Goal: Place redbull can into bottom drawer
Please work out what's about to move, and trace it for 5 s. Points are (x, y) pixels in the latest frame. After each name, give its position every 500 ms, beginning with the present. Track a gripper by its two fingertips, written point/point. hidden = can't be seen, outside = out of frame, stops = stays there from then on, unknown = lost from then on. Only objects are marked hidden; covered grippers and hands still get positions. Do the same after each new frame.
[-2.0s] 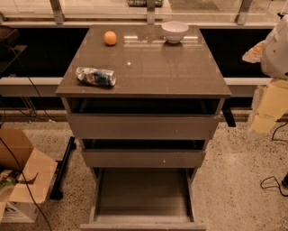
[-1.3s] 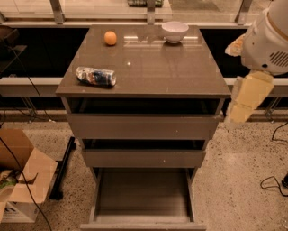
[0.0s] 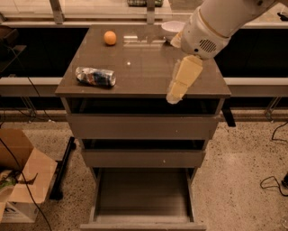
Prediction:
redbull can: (96, 77) (96, 77) (96, 77) (96, 77) (96, 77) (96, 77) (96, 77) (96, 77) (96, 79) (99, 84) (112, 91)
robot gripper: (172, 100)/(172, 43) (164, 101)/(166, 46) (144, 98)/(147, 49) (128, 95)/(133, 52) (120, 93)/(125, 55) (112, 92)/(118, 57) (104, 92)/(110, 60) (102, 88)/(105, 66) (104, 84)/(103, 71) (108, 88)/(107, 75) (122, 97)/(121, 82)

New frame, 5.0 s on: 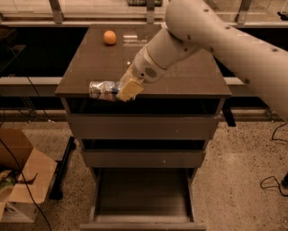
redbull can: (112, 91) (134, 123) (147, 142) (151, 146) (149, 149) (147, 159) (147, 174) (148, 183) (150, 193) (151, 200) (152, 204)
robot gripper: (122, 97)/(121, 82) (144, 129)/(144, 113) (155, 149)/(156, 134) (157, 153)/(158, 140) (154, 156)/(156, 143) (151, 167)/(154, 155) (151, 180)/(153, 171) (151, 189)/(155, 181) (152, 198)/(156, 192) (152, 204)/(157, 198) (152, 208)/(157, 201)

